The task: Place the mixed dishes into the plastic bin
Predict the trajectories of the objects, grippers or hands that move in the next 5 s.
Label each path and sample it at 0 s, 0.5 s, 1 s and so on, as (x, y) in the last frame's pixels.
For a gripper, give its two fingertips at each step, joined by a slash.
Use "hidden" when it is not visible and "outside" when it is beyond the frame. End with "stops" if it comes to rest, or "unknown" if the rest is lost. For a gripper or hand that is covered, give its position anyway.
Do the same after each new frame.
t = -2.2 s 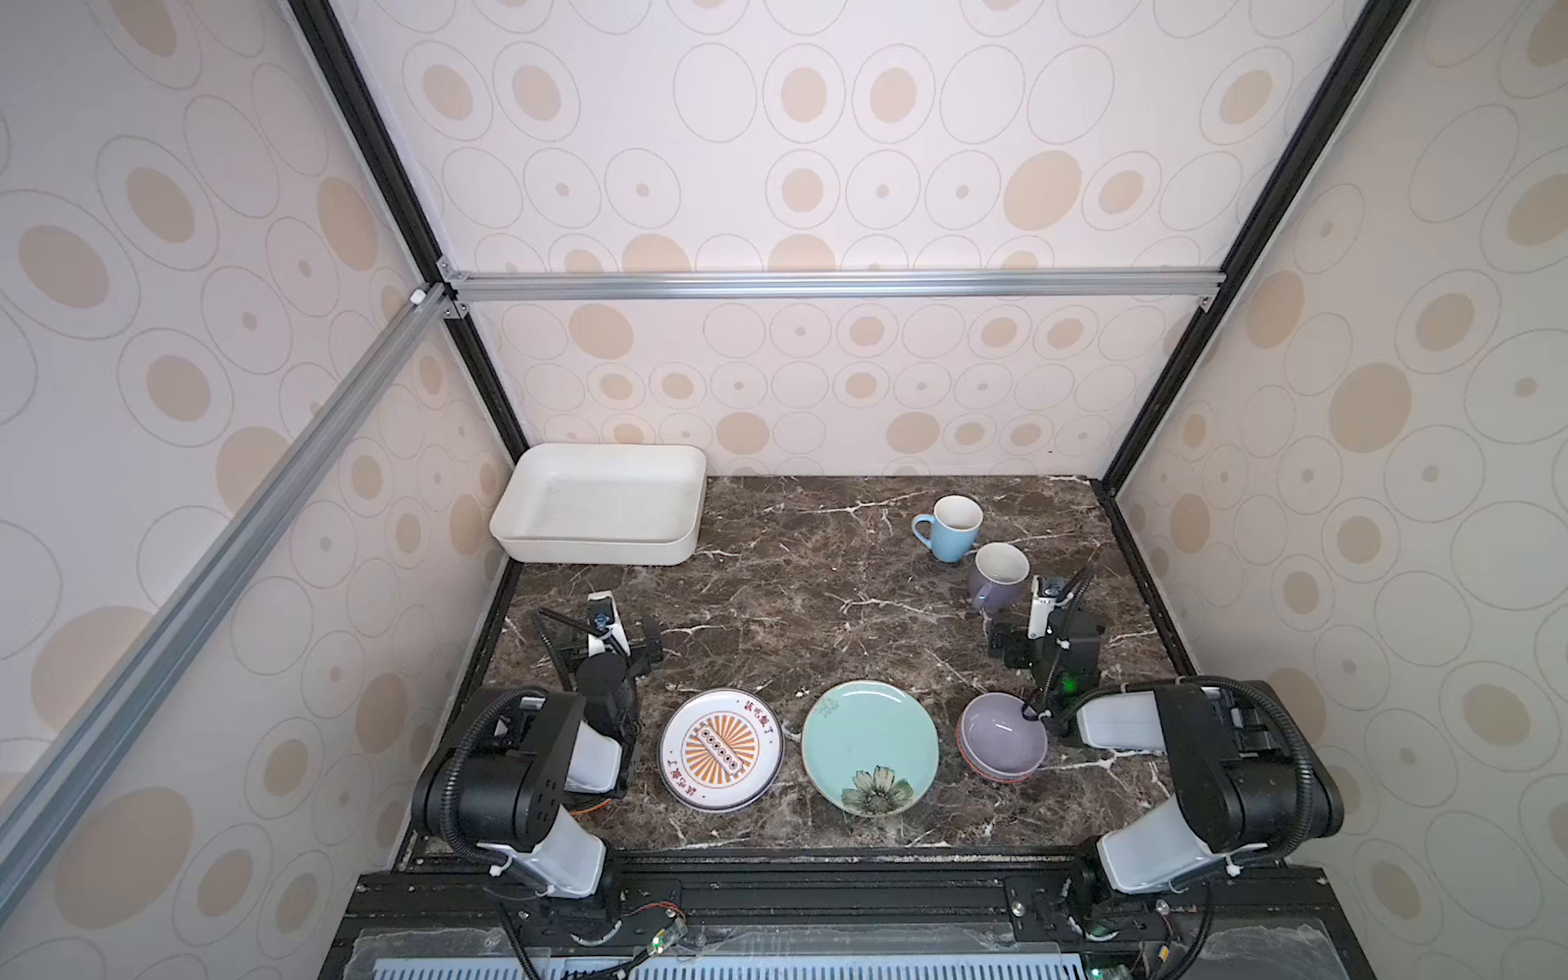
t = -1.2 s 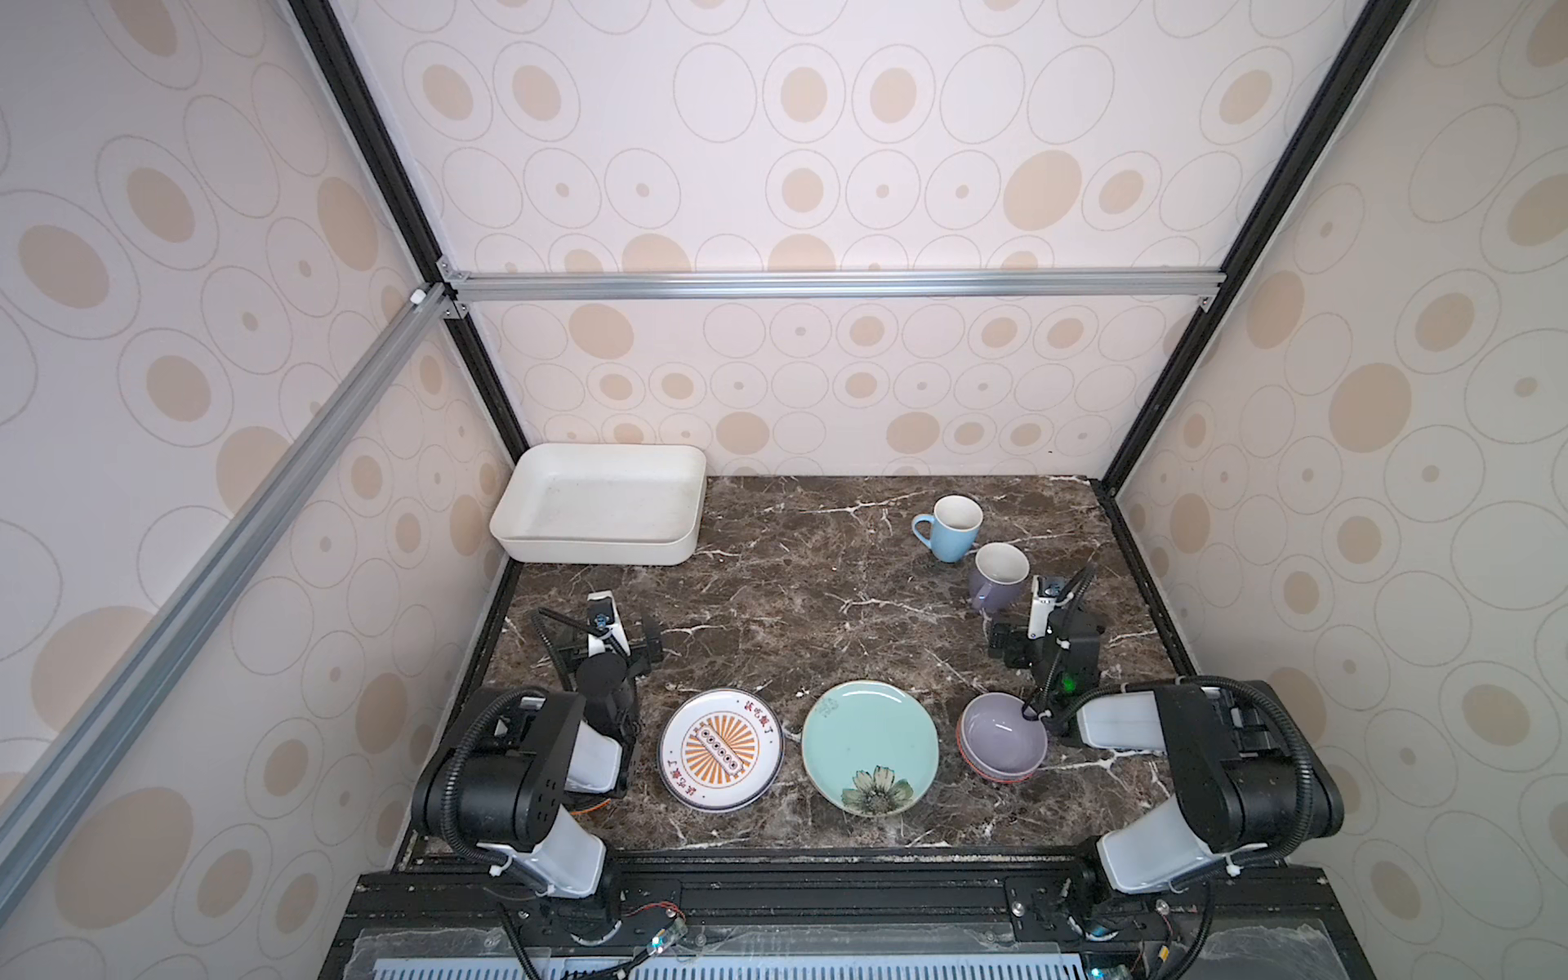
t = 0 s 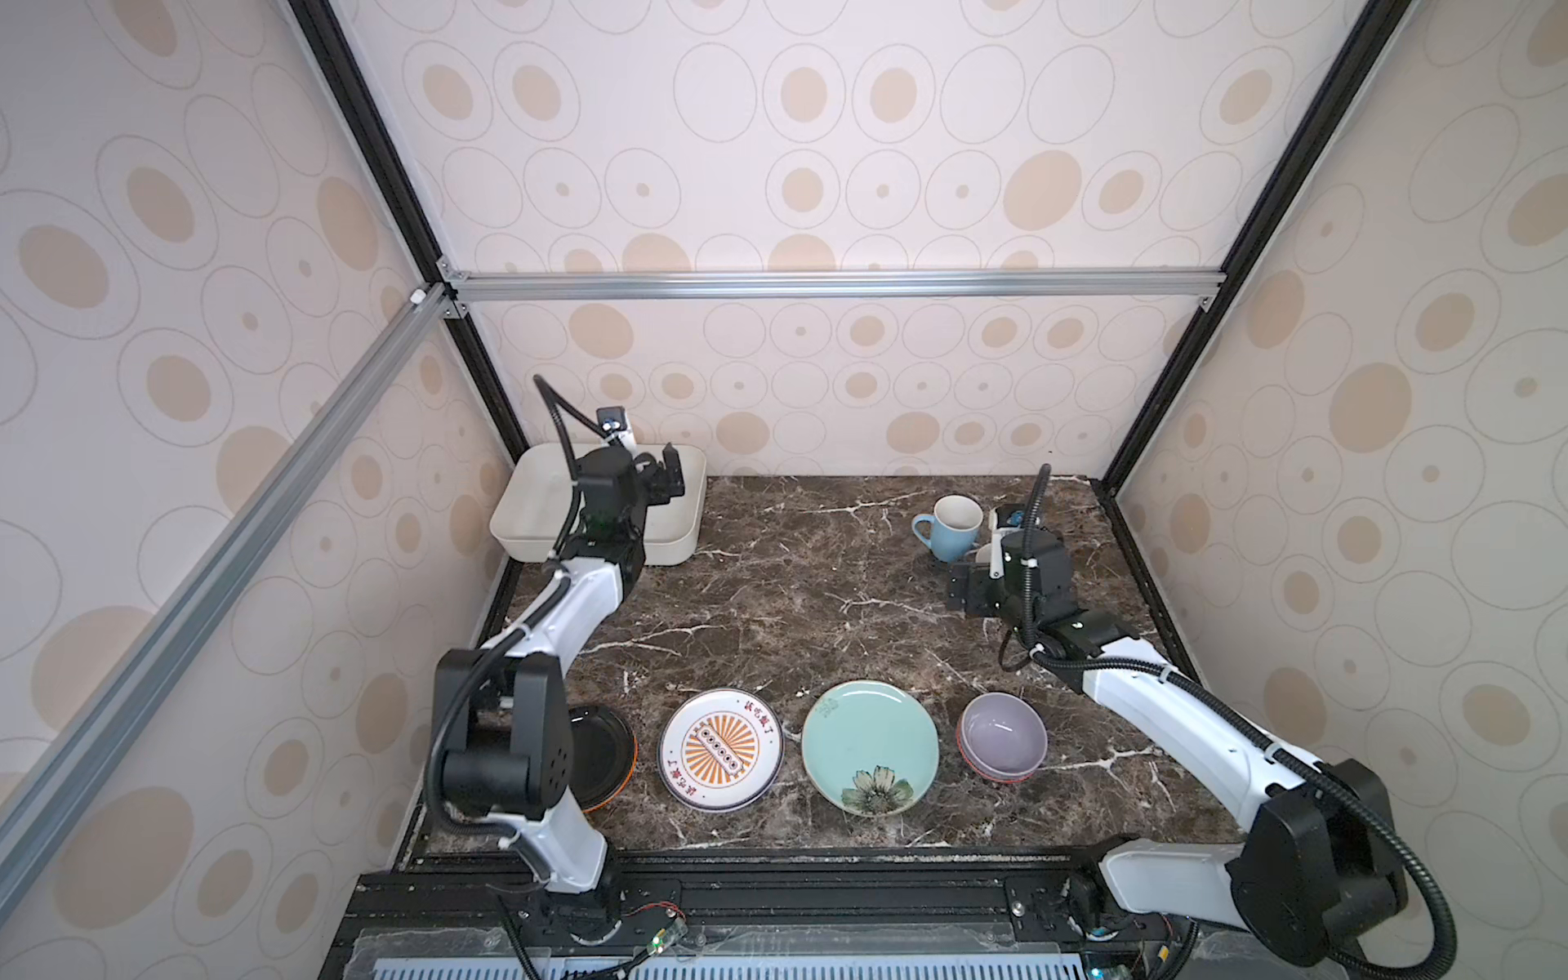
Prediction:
white plastic bin: (600, 502) (602, 502) (628, 507) (670, 519) (714, 535) (740, 544) stops
robot's left gripper: (604, 452)/(667, 446) (677, 518)/(728, 520) (725, 515)/(750, 518) (788, 534)/(800, 535) (856, 574)/(872, 574) (862, 572)/(890, 574) (770, 578)/(818, 584) (785, 619)/(828, 629) (785, 594)/(833, 607) (667, 524)/(718, 519) (586, 528)/(632, 515)
robot's right gripper: (951, 567)/(1014, 566) (929, 594)/(989, 590) (924, 602)/(983, 598) (936, 606)/(996, 605) (957, 636)/(1021, 638) (952, 671)/(1015, 674) (903, 706)/(964, 697) (906, 771)/(960, 766) (1018, 746)/(1093, 771) (1012, 717)/(1059, 736) (992, 702)/(1036, 719)

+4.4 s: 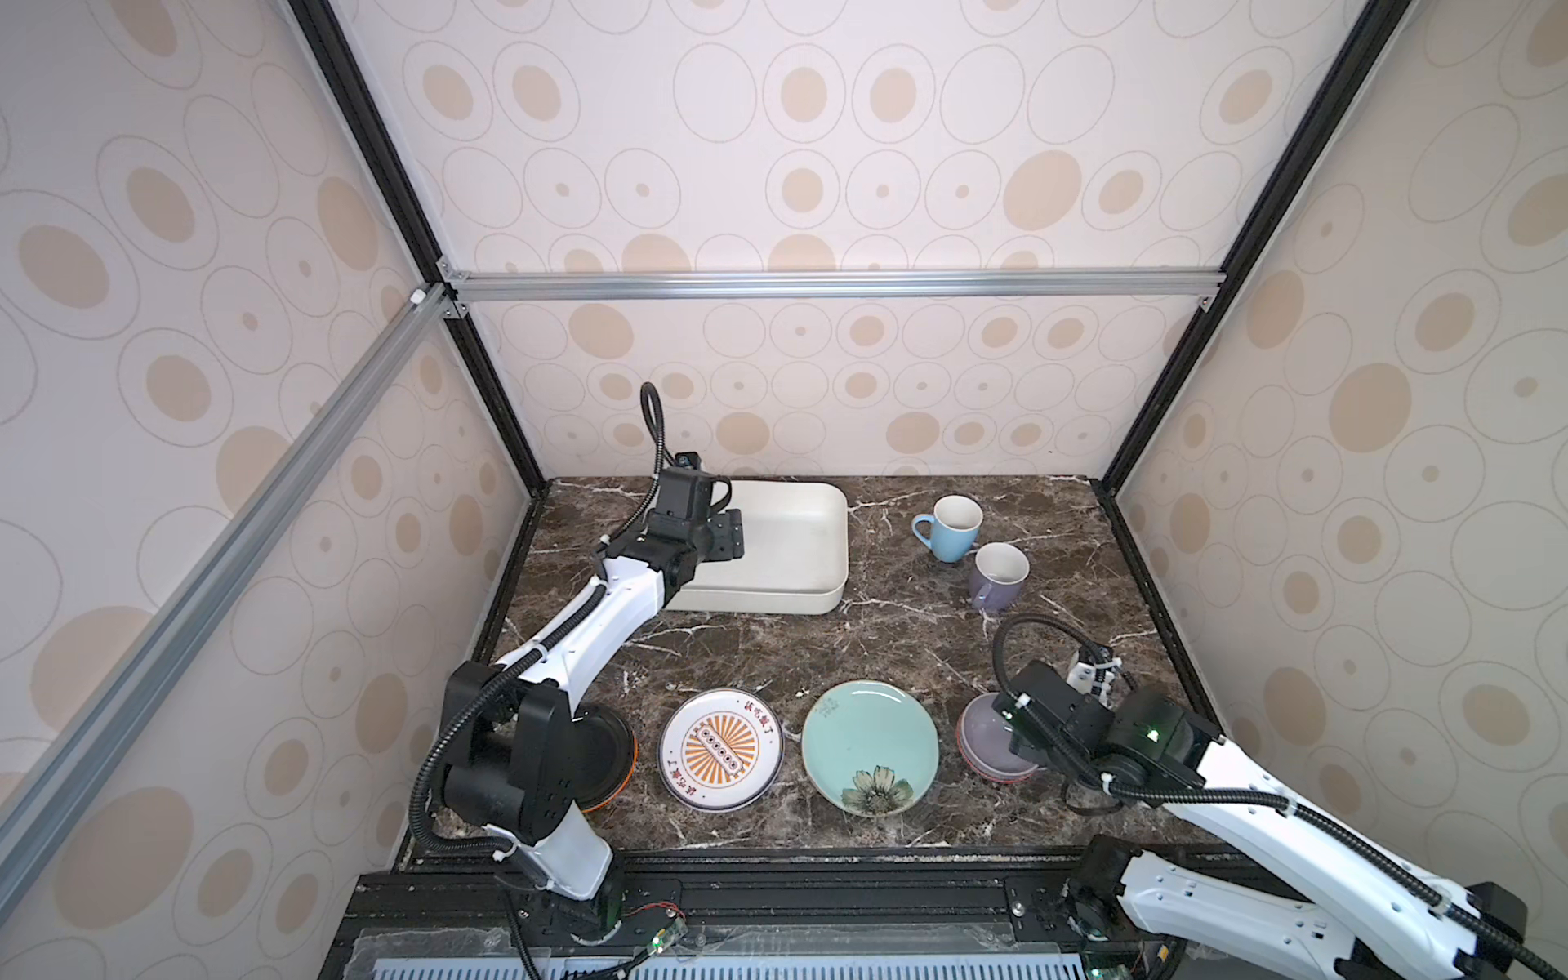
white plastic bin: (740, 544) (740, 544) (740, 544) (740, 544) (740, 544) (740, 544) (741, 544) (755, 543) (778, 557) (804, 584) (808, 592)
robot's left gripper: (683, 528)/(734, 525) (580, 527)/(626, 513) (608, 533)/(652, 521) (630, 547)/(674, 540) (626, 558)/(670, 552) (630, 560)/(671, 555) (634, 565)/(667, 562) (649, 566)/(657, 565) (683, 589)/(685, 589) (694, 610)/(696, 610) (684, 614)/(709, 615)
robot's right gripper: (1022, 723)/(1071, 744) (995, 703)/(1039, 721) (1003, 703)/(1052, 719) (998, 736)/(1047, 757) (1003, 725)/(1051, 745) (1006, 726)/(1054, 744) (1003, 722)/(1050, 737) (1007, 715)/(1045, 728) (1012, 729)/(1053, 742) (1013, 739)/(1039, 748) (1025, 744)/(1031, 746)

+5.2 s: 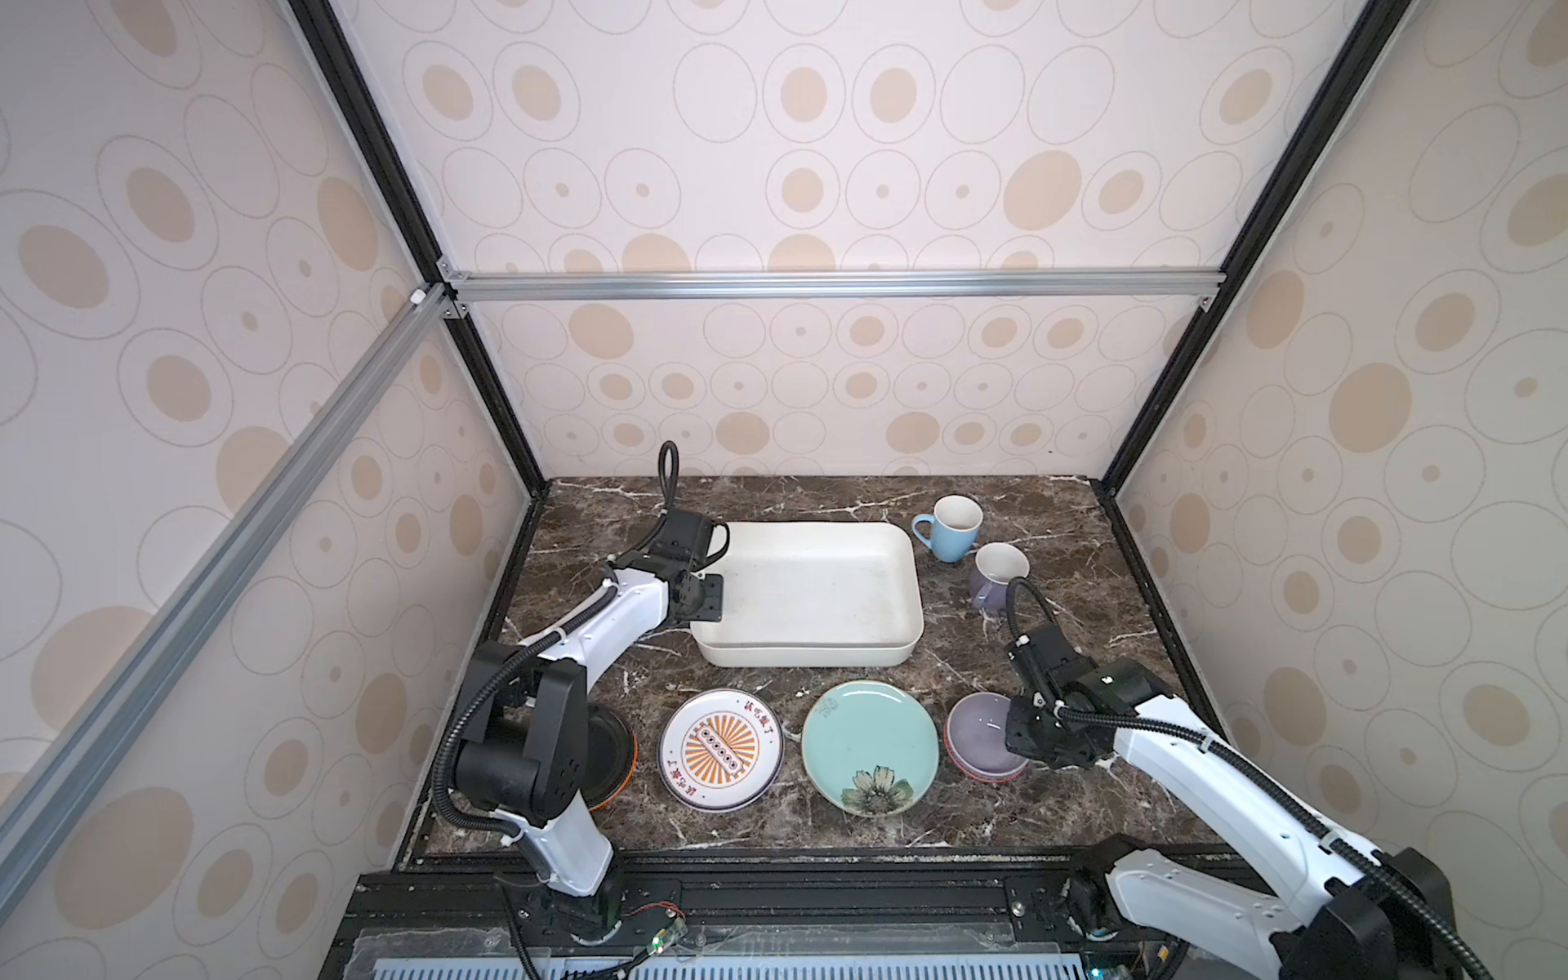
purple bowl: (987, 733) (983, 706) (932, 626) (881, 565) stops
robot's left gripper: (681, 600)/(714, 601) (689, 570)/(741, 572) (735, 550)/(789, 553) (754, 565)/(807, 567) (753, 581)/(806, 583) (754, 581)/(807, 583) (811, 617)/(866, 638) (843, 634)/(900, 667) (837, 624)/(894, 658) stops
robot's right gripper: (1026, 741)/(1030, 742) (1021, 712)/(1023, 713) (979, 651)/(981, 651) (903, 550)/(905, 551) (895, 547)/(900, 548) (880, 530)/(911, 534) (973, 618)/(1013, 623) (1009, 718)/(1051, 731) (998, 734)/(1039, 748) (991, 748)/(1017, 758) (999, 737)/(1003, 738)

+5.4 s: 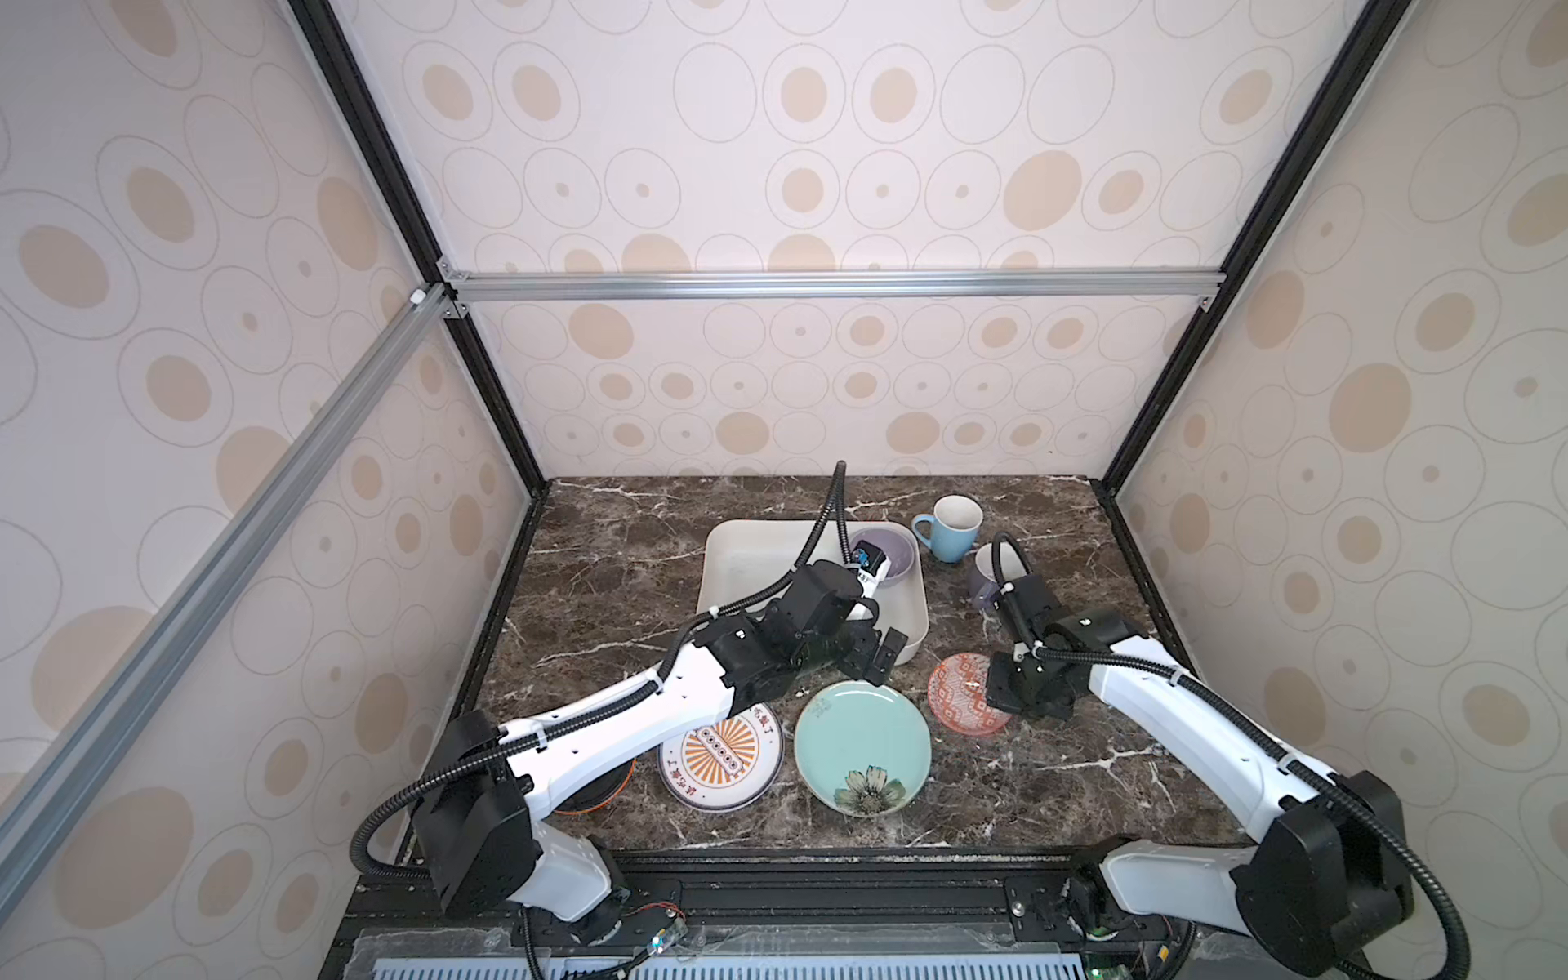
red patterned bowl: (970, 693) (923, 601) (885, 542) stops
robot's left gripper: (842, 602)/(900, 637) (802, 572)/(865, 599) (778, 540)/(839, 557) (779, 541)/(839, 558) (772, 556)/(832, 573) (765, 558)/(826, 575) (762, 564)/(822, 579) (709, 643)/(772, 648) (635, 670)/(699, 646) (723, 664)/(785, 661) (763, 683)/(815, 691)
robot's right gripper: (1004, 700)/(1007, 701) (954, 592)/(957, 592) (910, 531)/(912, 531) (900, 552)/(911, 555) (908, 545)/(922, 548) (910, 550)/(919, 552) (907, 552)/(918, 554) (879, 593)/(904, 593) (865, 713)/(892, 710) (907, 754)/(944, 754) (902, 769)/(933, 777)

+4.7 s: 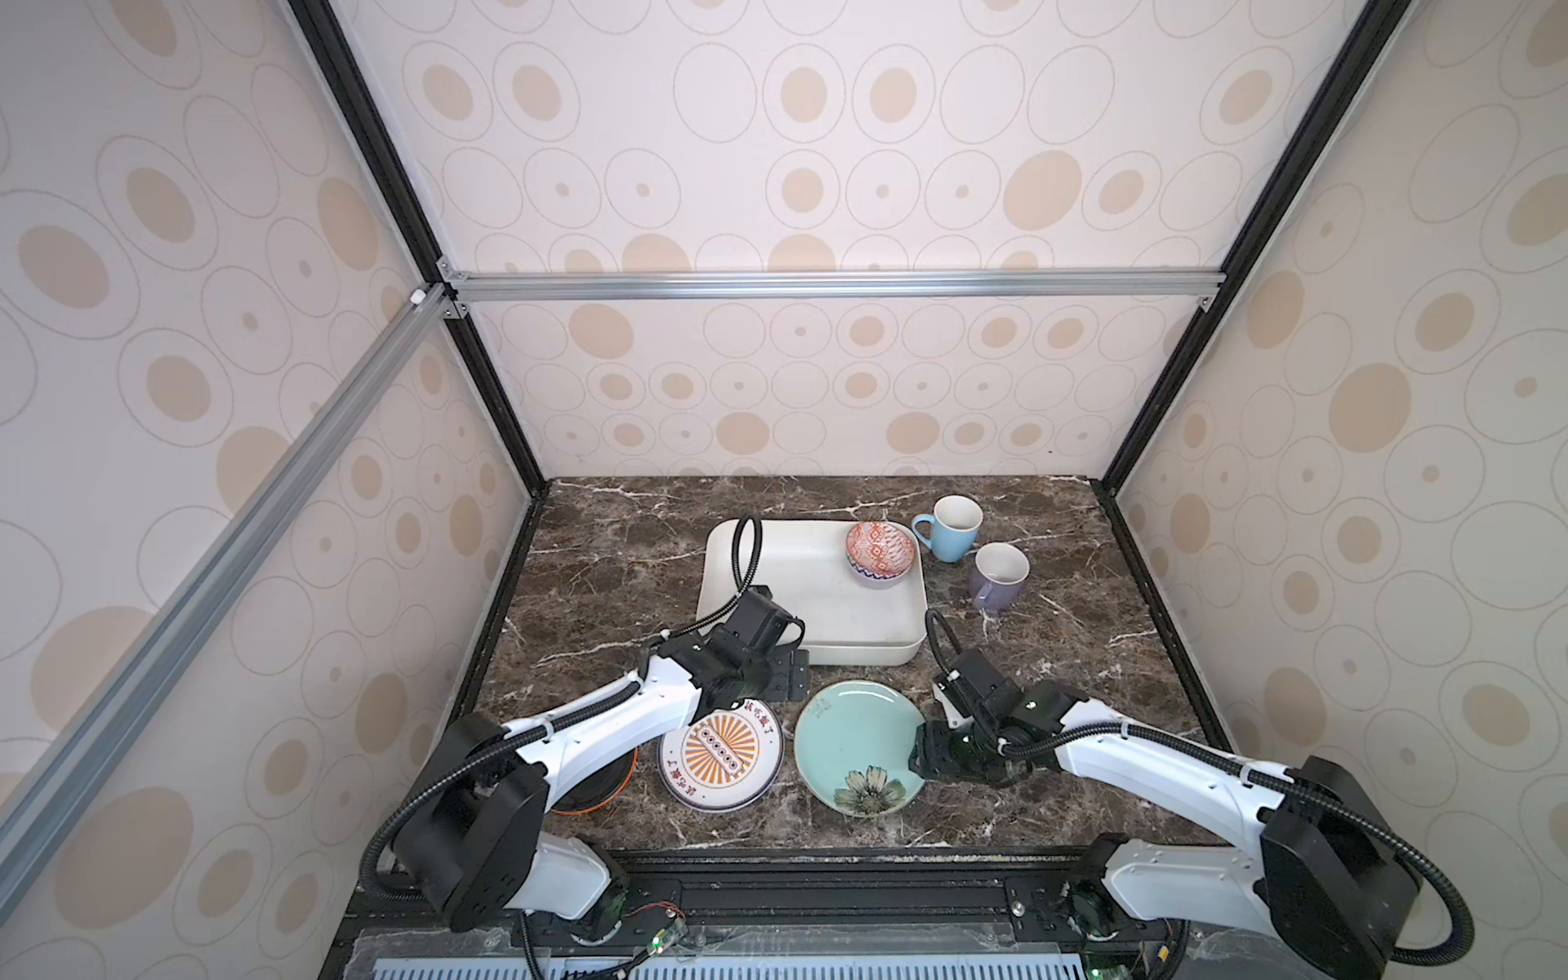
mint green flower plate: (862, 747) (857, 746) (848, 742) (852, 743) (870, 742) (870, 713) (836, 646) (793, 580) (771, 588) stops
robot's left gripper: (745, 670)/(804, 674) (778, 700)/(819, 709) (788, 712)/(824, 722) (798, 686)/(855, 704) (789, 652)/(848, 670) (736, 614)/(798, 622) (698, 589)/(763, 594) (673, 583)/(737, 583) (665, 586)/(727, 584) (664, 603)/(725, 601) (666, 610)/(726, 607)
robot's right gripper: (907, 762)/(943, 766) (893, 763)/(921, 772) (888, 758)/(898, 763) (905, 750)/(910, 752) (926, 750)/(928, 751) (934, 720)/(936, 720) (890, 637)/(892, 638) (832, 565)/(834, 566) (813, 573)/(814, 573) (790, 569)/(817, 577) (787, 584)/(820, 591)

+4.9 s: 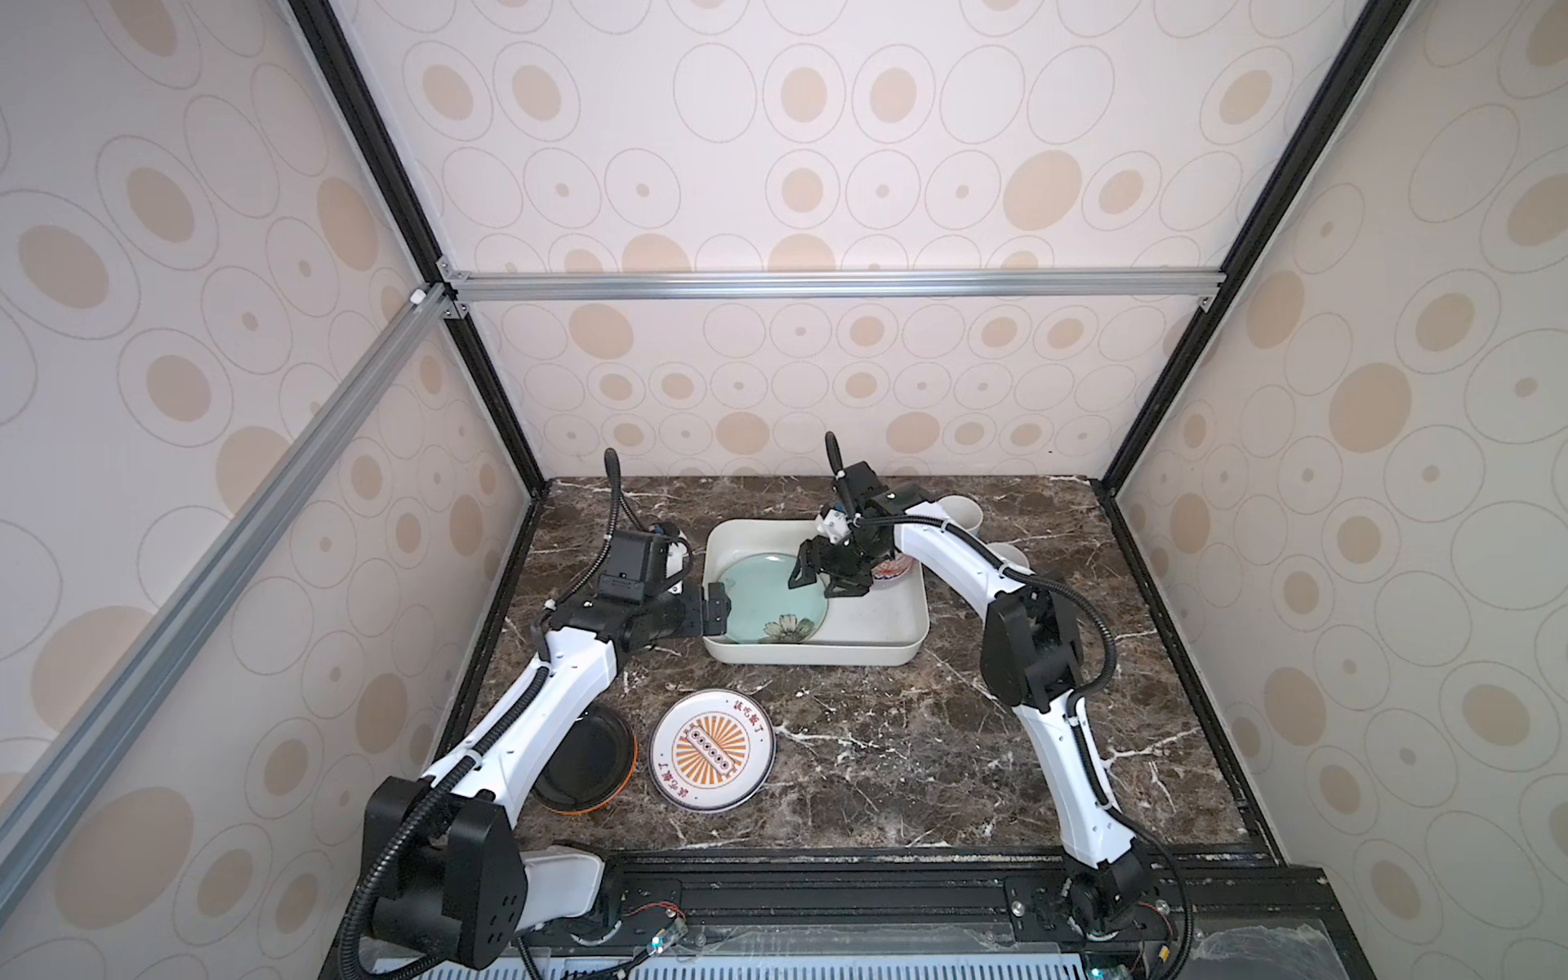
white plate with orange sunburst: (710, 750) (710, 750) (710, 750) (710, 750) (710, 750) (712, 750) (715, 750) (765, 741) (803, 737) stops
robot's left gripper: (666, 608)/(726, 605) (666, 655)/(724, 648) (680, 706)/(735, 693) (661, 730)/(719, 709) (646, 745)/(705, 720) (645, 749)/(705, 724) (653, 758)/(710, 735) (696, 739)/(748, 726) (757, 723)/(805, 720) (739, 726)/(766, 724) (749, 728)/(752, 728)
robot's right gripper: (788, 582)/(821, 590) (789, 610)/(818, 609) (784, 739)/(810, 734) (777, 732)/(804, 727) (805, 717)/(832, 715) (809, 722)/(836, 720) (816, 728)/(843, 726) (832, 732)/(859, 730) (857, 731)/(884, 730) stops

